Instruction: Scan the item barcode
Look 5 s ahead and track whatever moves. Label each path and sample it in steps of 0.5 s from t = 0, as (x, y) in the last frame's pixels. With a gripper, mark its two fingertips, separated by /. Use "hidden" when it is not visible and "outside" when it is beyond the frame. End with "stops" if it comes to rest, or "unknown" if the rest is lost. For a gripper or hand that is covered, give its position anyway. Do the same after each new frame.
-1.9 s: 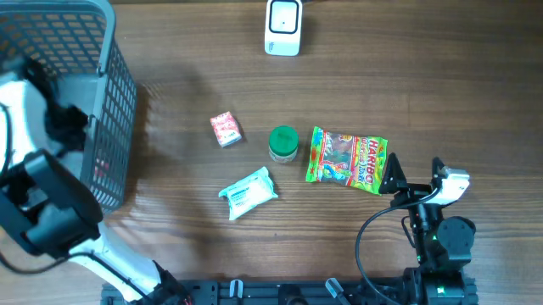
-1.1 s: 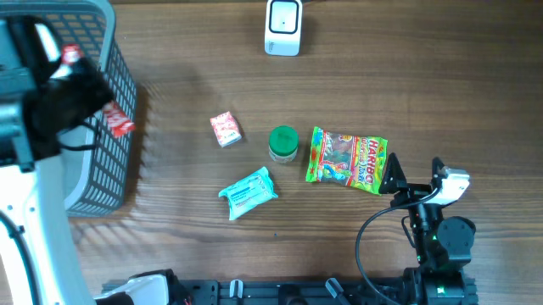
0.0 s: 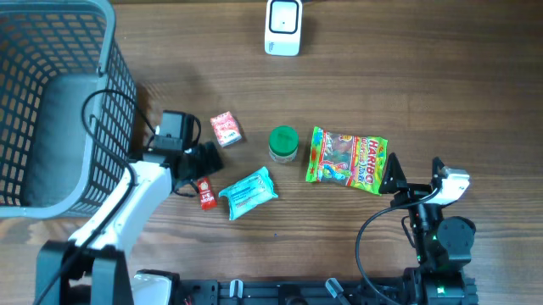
green Haribo candy bag: (346, 160) (346, 160) (346, 160) (346, 160) (346, 160) (346, 160) (346, 160) (346, 160) (346, 162) (340, 167) (325, 169)
robot's left gripper: (184, 175)/(217, 160) (89, 39)/(148, 21) outside outside/(18, 86) outside outside outside/(10, 237) outside/(60, 256) outside/(62, 288) stops
robot's right gripper: (393, 155)/(433, 159) (393, 155)/(433, 159) (392, 155)/(432, 159) (343, 191)/(357, 180) (348, 190)/(350, 186) (377, 155)/(407, 188) (358, 154)/(393, 177) (329, 146)/(368, 156) (337, 162)/(361, 164) (343, 165)/(344, 165) (330, 174)/(331, 174)

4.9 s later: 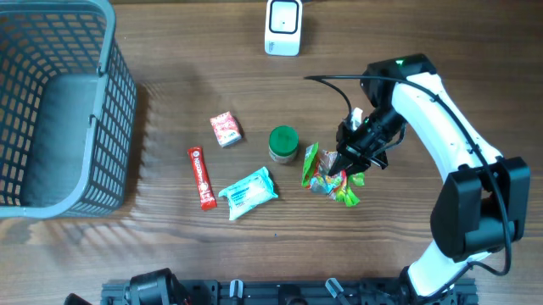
green Haribo candy bag: (332, 174) (300, 154) (269, 145) (258, 138) (266, 119) (297, 64) (316, 26) (325, 3) (315, 9) (311, 16) (312, 13)
robot's left gripper: outside/(63, 288) outside/(63, 287) outside/(63, 287) outside/(74, 230) (86, 154)/(152, 159) (120, 150)/(169, 153) (135, 155)/(179, 157) (137, 155)/(180, 157) (141, 155)/(182, 155) stops
robot's right gripper: (332, 177)/(333, 177) (299, 149)/(299, 149) (267, 143)/(266, 142) (255, 134)/(254, 133) (273, 113)/(273, 112) (322, 42)/(323, 42) (321, 9)/(322, 9) (319, 3)/(320, 2) (302, 3)/(303, 2) (312, 10)/(313, 9) (312, 7)/(313, 6)

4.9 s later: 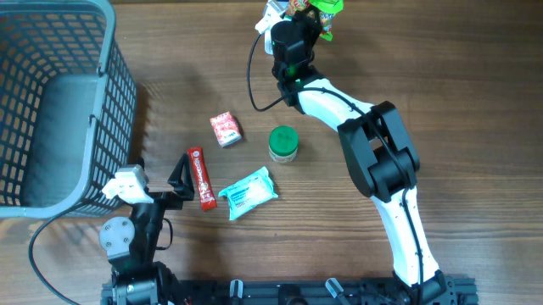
green Haribo candy bag: (313, 13) (309, 14) (306, 14) (422, 13) (507, 62) (531, 125) hidden hidden (535, 126) stops
small jar with green lid: (283, 144) (283, 144) (283, 144) (283, 144) (283, 144) (283, 144) (283, 144) (284, 146) (285, 147) (294, 145) (309, 142)
robot's left gripper: (144, 158)/(184, 156) (153, 171)/(189, 167) stops
robot's right gripper: (314, 7)/(314, 7) (308, 10)/(308, 10) (304, 11)/(305, 11) outside (518, 61)/(519, 61) (536, 113)/outside (385, 30)/(422, 55) (280, 111)/(300, 148) (276, 134)/(295, 160) (280, 137)/(303, 142) (289, 130)/(328, 119)

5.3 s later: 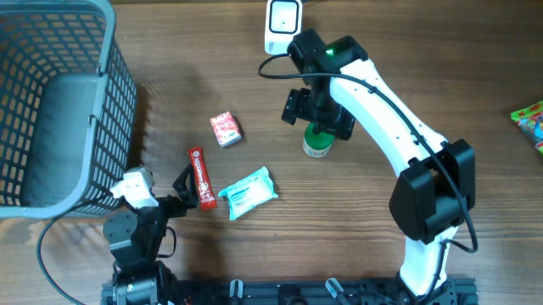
small jar with green lid: (318, 140) (318, 140) (316, 138) (309, 120) (304, 106) hidden hidden hidden (489, 78) (508, 93) (521, 100)
robot's right gripper: (295, 123)/(335, 136) (302, 125)/(336, 144) (302, 134)/(328, 147) (305, 140)/(331, 144) (282, 79)/(308, 82) outside outside (316, 4)/outside (479, 65)/(505, 77) (500, 86)/(531, 110) outside

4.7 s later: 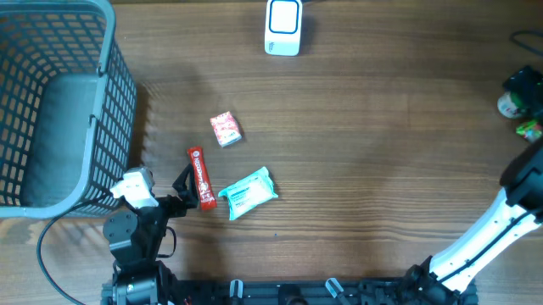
small pink tissue pack: (226, 129) (226, 129) (226, 129) (226, 129) (232, 131) (251, 136) (282, 136) (282, 136) (282, 136) (294, 139) (303, 144)
robot's right gripper: (517, 82)/outside (420, 2)/(456, 28) (229, 130)/(266, 126) (222, 122)/(248, 134) (231, 134)/(243, 142) (270, 138)/(273, 139) (280, 115)/(319, 127) (271, 115)/(305, 135) (271, 130)/(303, 147) (288, 130)/(308, 140) (296, 144)/(320, 147)

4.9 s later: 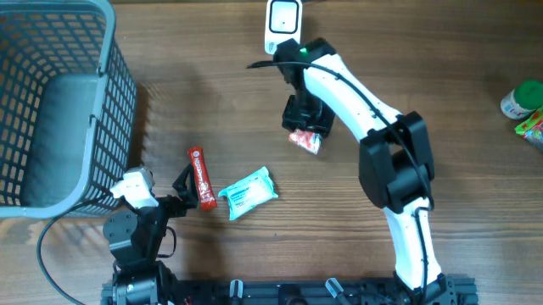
small pink tissue pack: (305, 140) (296, 155) (277, 102) hidden hidden hidden hidden hidden (489, 85) stops
robot's right gripper: (297, 133)/(320, 139) (281, 155)/(305, 158) (263, 96)/(284, 98) outside/(297, 1) (274, 1)/(293, 1) (287, 4)/(307, 3) (413, 26)/(434, 28) (471, 62)/(507, 81) (312, 84)/(348, 103) (246, 190)/(281, 211) (249, 189)/(255, 196)

